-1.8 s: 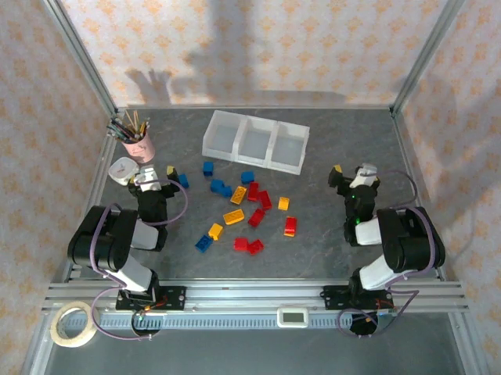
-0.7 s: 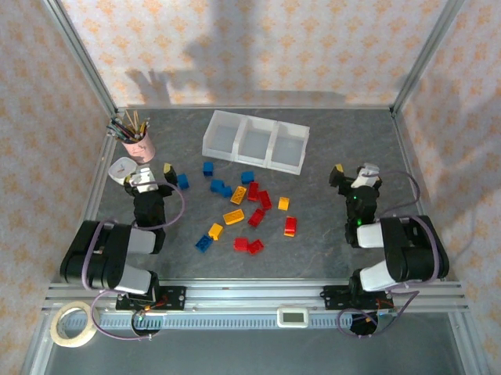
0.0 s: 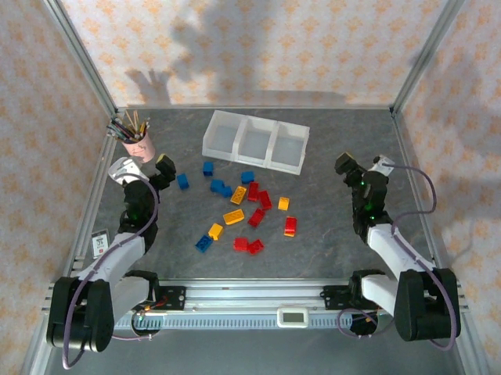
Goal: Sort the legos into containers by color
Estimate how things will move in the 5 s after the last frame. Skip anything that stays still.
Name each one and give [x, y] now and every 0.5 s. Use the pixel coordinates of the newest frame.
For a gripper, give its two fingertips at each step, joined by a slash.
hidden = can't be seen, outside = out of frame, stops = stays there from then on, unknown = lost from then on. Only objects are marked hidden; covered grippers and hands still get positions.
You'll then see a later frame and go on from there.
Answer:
blue lego brick: [247, 177] [247, 177] [247, 177] hidden hidden hidden hidden hidden [232, 137] stops
robot's left gripper: [138, 168]/[162, 156] [193, 167]/[218, 161] [229, 165]/[250, 159] [236, 176]/[256, 172] [240, 175]/[252, 173] [239, 169]/[249, 167] [212, 136]/[222, 133] [216, 132]/[226, 129] [212, 128]/[227, 125] [196, 157]/[215, 153] [197, 169]/[217, 166]
robot's right gripper: [347, 155]/[369, 169] [313, 173]/[335, 185] [288, 174]/[310, 181] [283, 176]/[306, 180] [283, 177]/[306, 181] [278, 170]/[301, 174] [266, 162]/[288, 166] [263, 155]/[286, 160] [263, 155]/[286, 159] [254, 177]/[277, 180] [249, 181]/[272, 183]

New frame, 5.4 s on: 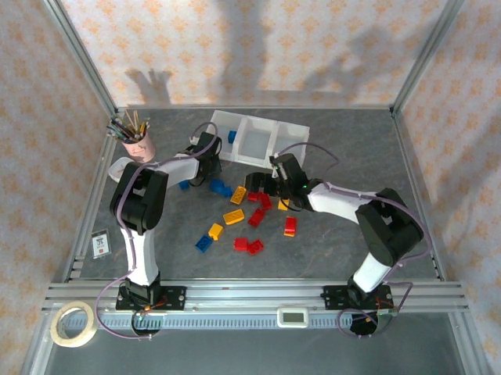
robot's left gripper: [199, 168]/[213, 165] [202, 168]/[209, 167] [200, 149]/[208, 147] [213, 129]/[220, 128] [212, 128]/[223, 126] [204, 129]/[218, 126] [174, 166]/[194, 159] [166, 184]/[185, 176] [176, 185]/[187, 180] [180, 181]/[186, 178] [194, 144]/[201, 142]
robot's right gripper: [249, 182]/[271, 184] [248, 181]/[271, 183] [245, 171]/[268, 174] [249, 154]/[272, 159] [249, 154]/[273, 158] [250, 158]/[274, 161] [238, 182]/[261, 182] [232, 184]/[254, 184] [230, 182]/[253, 182] [229, 181]/[252, 180] [235, 168]/[259, 168]

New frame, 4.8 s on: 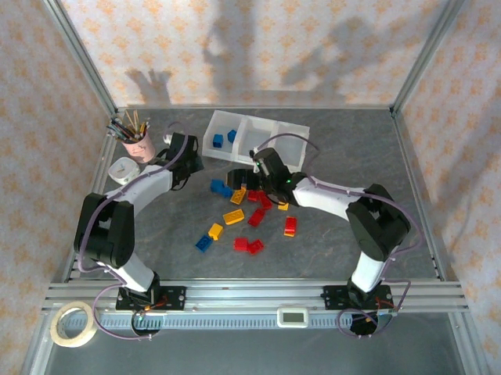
robot's left gripper: [187, 162]/[194, 160] [205, 125]/[212, 122] [217, 130]/[226, 128] [213, 129]/[225, 127] [203, 155]/[219, 152] [198, 176]/[219, 171] [205, 182]/[226, 178] [211, 183]/[223, 181] [210, 178]/[220, 176] [215, 134]/[225, 132] [216, 128]/[225, 125]
robot's right gripper: [231, 178]/[255, 177] [247, 153]/[271, 156] [250, 148]/[274, 151] [249, 150]/[274, 153] [248, 171]/[272, 172] [245, 183]/[269, 184] [245, 184]/[269, 184] [245, 184]/[269, 185] [244, 182]/[268, 182] [248, 168]/[272, 170] [252, 160]/[275, 162]

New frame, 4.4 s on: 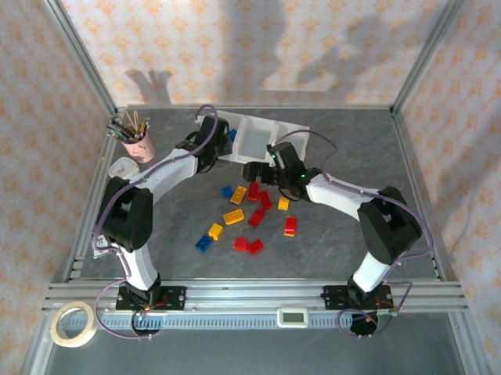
robot's left gripper: [214, 144]/[224, 142] [216, 128]/[224, 126] [214, 127]/[228, 123] [207, 129]/[225, 124] [207, 175]/[226, 172] [213, 189]/[231, 185] [219, 190]/[228, 188] [217, 180]/[224, 178] [207, 130]/[214, 128] [210, 123]/[223, 120] [207, 127]/[222, 123]
robot's right gripper: [247, 171]/[270, 173] [252, 161]/[276, 164] [251, 157]/[275, 159] [253, 165]/[277, 166] [253, 189]/[276, 189] [253, 189]/[276, 189] [252, 189]/[276, 190] [248, 180]/[272, 180] [251, 158]/[274, 160] [249, 155]/[273, 157] [250, 161]/[274, 163]

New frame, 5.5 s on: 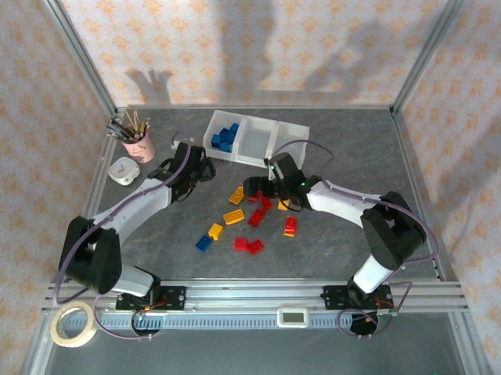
blue lego brick: [204, 243] [204, 243] hidden hidden hidden hidden hidden hidden hidden [222, 130] [222, 130]
robot's left gripper: [191, 170]/[208, 165] [189, 218]/[208, 213] [192, 243]/[212, 239] [192, 245]/[211, 242] [194, 242]/[203, 240] [193, 211]/[200, 209] [199, 147]/[205, 145] [213, 123]/[221, 120] [209, 123]/[224, 119] [187, 154]/[205, 147] [162, 191]/[187, 180]
robot's right gripper: [247, 188]/[270, 187] [245, 208]/[269, 205] [243, 209]/[267, 206] [243, 209]/[268, 206] [244, 208]/[268, 206] [237, 194]/[261, 191] [249, 168]/[274, 169] [252, 163]/[277, 165] [251, 164]/[276, 165] [239, 179]/[264, 176] [217, 216]/[239, 212]

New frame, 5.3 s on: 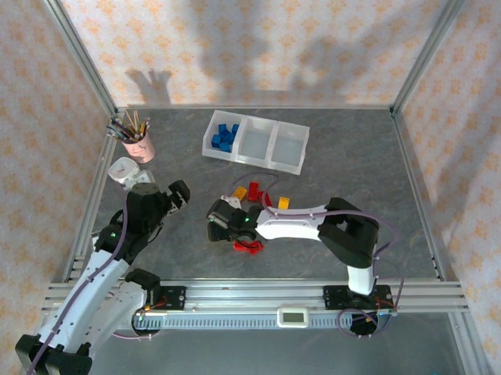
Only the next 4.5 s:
small yellow lego brick: hidden [213, 231] hidden hidden hidden hidden hidden hidden hidden [261, 136]
robot's left gripper: [156, 199]/[181, 186] [154, 205]/[177, 190] [152, 209]/[174, 192] [153, 209]/[176, 192] [165, 192]/[188, 177] [180, 182]/[202, 170] [179, 180]/[201, 168] [171, 192]/[192, 179] [167, 210]/[186, 194] [165, 214]/[184, 198]
robot's right gripper: [215, 231]/[235, 229] [200, 226]/[219, 224] [208, 228]/[222, 226] [213, 225]/[221, 223] [238, 153]/[247, 154] [249, 136]/[263, 137] [247, 138]/[264, 139] [236, 178]/[257, 173] [229, 216]/[248, 204] [225, 219]/[241, 207]

